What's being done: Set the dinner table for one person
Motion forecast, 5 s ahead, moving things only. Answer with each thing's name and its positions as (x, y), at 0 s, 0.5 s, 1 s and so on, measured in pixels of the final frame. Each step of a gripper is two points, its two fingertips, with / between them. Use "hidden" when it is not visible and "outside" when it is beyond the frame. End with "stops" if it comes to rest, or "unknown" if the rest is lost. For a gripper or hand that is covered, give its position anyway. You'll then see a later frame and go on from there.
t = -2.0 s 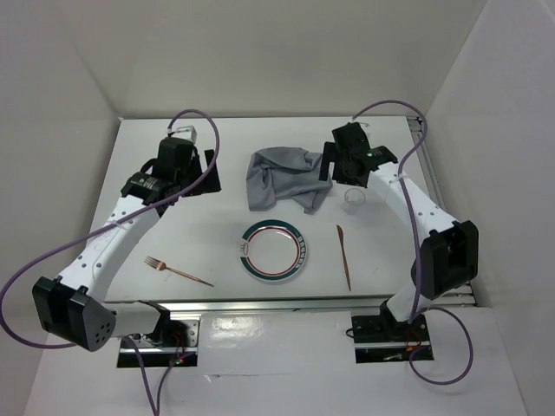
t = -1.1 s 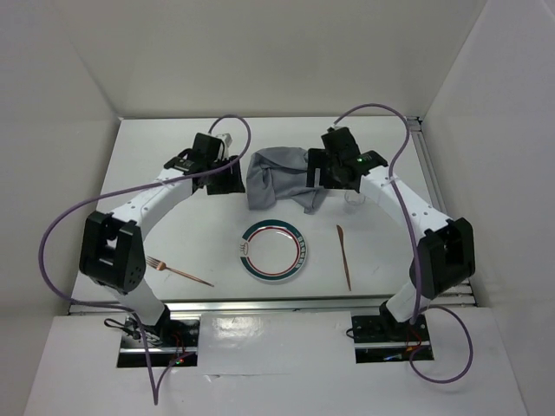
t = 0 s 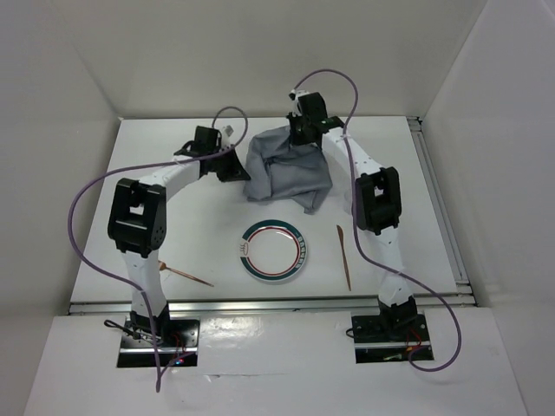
gray cloth placemat: (287, 169) (279, 166) (276, 166) (276, 166) (276, 166) (276, 164) (265, 149) (237, 122) (260, 163) (253, 136) (263, 128)
robot's left gripper: (248, 177)/(248, 177) (219, 150)/(238, 141) (201, 174)/(216, 162) (207, 178)/(222, 164) (214, 173)/(215, 172) (215, 168)/(215, 168) (192, 122)/(192, 122) (168, 105)/(168, 105) (172, 109)/(172, 109) (177, 94)/(177, 94) (175, 98)/(175, 98)
robot's right gripper: (292, 141)/(292, 141) (290, 135)/(313, 133) (328, 162)/(331, 163) (316, 178)/(329, 187) (314, 183)/(328, 194) (318, 189)/(321, 191) (312, 106)/(312, 106) (317, 102)/(317, 102) (331, 108)/(331, 108) (320, 89)/(320, 89) (337, 96)/(337, 96)

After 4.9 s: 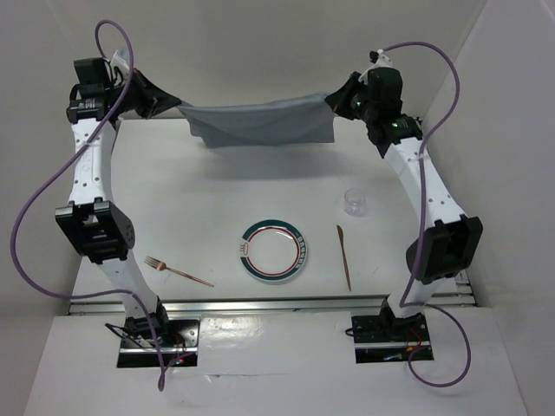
gray cloth placemat: (263, 122) (262, 152) (258, 169) (253, 177) stops
robot's left gripper: (179, 100)/(179, 100) (168, 89)/(168, 89) (186, 130)/(198, 116) (177, 150)/(177, 150) (185, 204)/(194, 198) (186, 209)/(199, 201) (189, 216)/(200, 210) (196, 213)/(197, 212) (193, 191)/(193, 191) (190, 177)/(190, 177) (190, 176)/(190, 176)
robot's right gripper: (329, 98)/(329, 98) (350, 83)/(350, 83) (303, 118)/(315, 122) (316, 140)/(323, 142) (323, 193)/(328, 195) (323, 193)/(328, 195) (323, 193)/(327, 195) (323, 193)/(329, 196) (320, 199)/(329, 204) (317, 205)/(327, 212) (314, 202)/(324, 211)

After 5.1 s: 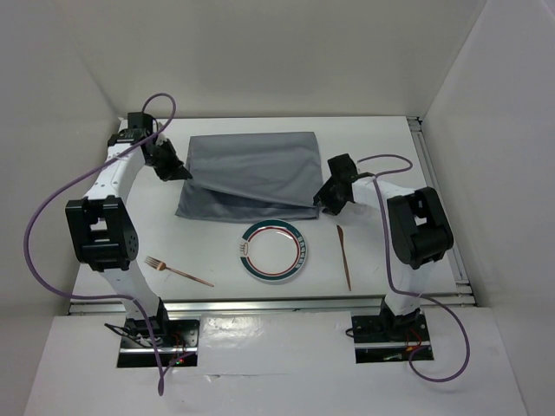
gray cloth placemat: (251, 177) (251, 177) (250, 177) (249, 177) (248, 179) (248, 179) (248, 179) (248, 178) (245, 166) (245, 166) (248, 150)
robot's left gripper: (190, 176)/(190, 176) (190, 177)/(190, 177) (181, 161)/(181, 161) (170, 159)/(170, 159) (169, 210)/(183, 195) (166, 213)/(183, 197) (173, 215)/(185, 204) (181, 207)/(181, 207) (166, 148)/(166, 148) (153, 128)/(153, 128) (161, 107)/(161, 107)
robot's right gripper: (315, 203)/(324, 210) (321, 202)/(321, 202) (316, 193)/(316, 194) (307, 182)/(307, 182) (300, 208)/(311, 212) (309, 198)/(326, 206) (306, 209)/(323, 219) (310, 210)/(310, 210) (315, 149)/(315, 149) (335, 128)/(335, 128) (331, 99)/(331, 99)

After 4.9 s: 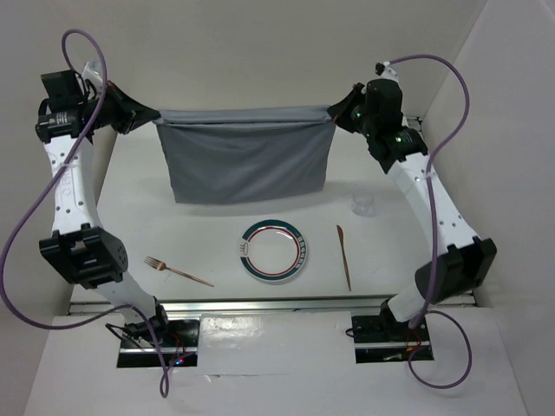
gray cloth placemat: (246, 153) (258, 130) (271, 164) (276, 173) (275, 175) (272, 178) (265, 180) stops
green-rimmed white plate: (273, 250) (273, 250) (273, 250) (273, 250) (273, 250) (273, 250) (273, 250) (273, 250) (273, 250) (267, 249) (267, 196)
clear drinking glass: (362, 202) (362, 202) (362, 202) hidden hidden (417, 220) stops
robot's left gripper: (157, 113)/(157, 113) (177, 91)/(177, 91) (183, 191)/(197, 174) (197, 179)/(211, 170) (200, 193)/(214, 187) (202, 204)/(202, 204) (194, 214)/(194, 214) (181, 214)/(199, 203) (163, 179)/(186, 166) stops
robot's right gripper: (333, 109)/(333, 109) (336, 96)/(336, 96) (330, 197)/(352, 209) (330, 167)/(344, 174) (330, 171)/(346, 178) (333, 172)/(350, 179) (307, 211)/(328, 216) (294, 238)/(317, 243) (291, 247)/(312, 251) (297, 254)/(297, 254) (297, 197)/(297, 197)

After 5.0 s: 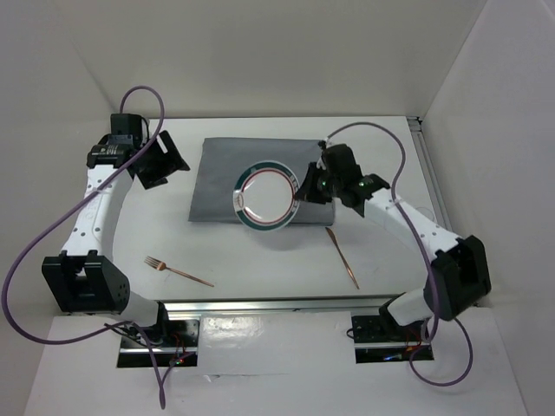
green-rimmed white plate: (267, 196) (269, 178) stops
clear drinking glass: (421, 219) (421, 219) (421, 219) (421, 219) (421, 219) (421, 219) (421, 219) (417, 215) (405, 201) (332, 138) (319, 151)
robot's left gripper: (167, 180)/(188, 167) (170, 181)/(191, 168) (172, 186)/(192, 173) (174, 187)/(194, 174) (178, 187)/(198, 175) (178, 187)/(199, 176) (174, 184)/(195, 174) (177, 186)/(198, 176) (178, 187)/(199, 177) (181, 191)/(201, 181) (184, 196)/(204, 186)
robot's right gripper: (297, 196)/(297, 197) (294, 180)/(295, 180) (293, 185)/(295, 187) (300, 174)/(319, 183) (375, 160)/(398, 175) (395, 196)/(417, 209) (402, 200)/(423, 214) (402, 203)/(418, 213) (403, 198)/(403, 198) (327, 133)/(329, 134) (312, 150)/(314, 150)

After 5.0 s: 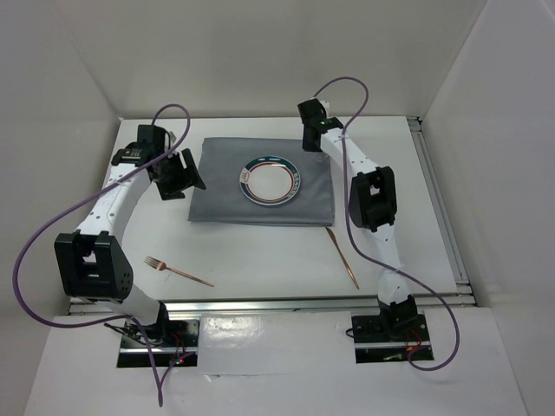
copper fork: (178, 272) (178, 272) (178, 272) (178, 272) (178, 272) (178, 272) (178, 272) (175, 242) (216, 184) (221, 181) (222, 183)
robot's left gripper: (184, 196)/(204, 186) (185, 199)/(205, 190) (183, 201)/(204, 191) (170, 218)/(191, 205) (168, 261)/(183, 244) (171, 275)/(183, 258) (181, 279)/(184, 275) (173, 251)/(174, 250) (215, 184)/(216, 184) (221, 178)/(222, 178) (213, 184)/(230, 185)
robot's right gripper: (312, 150)/(314, 150) (310, 150)/(313, 150) (296, 139)/(317, 140) (308, 171)/(332, 173) (307, 229)/(330, 232) (311, 226)/(334, 227) (313, 227)/(337, 228) (316, 228)/(340, 229) (320, 226)/(344, 229) (323, 235)/(347, 238) (329, 242)/(350, 247)

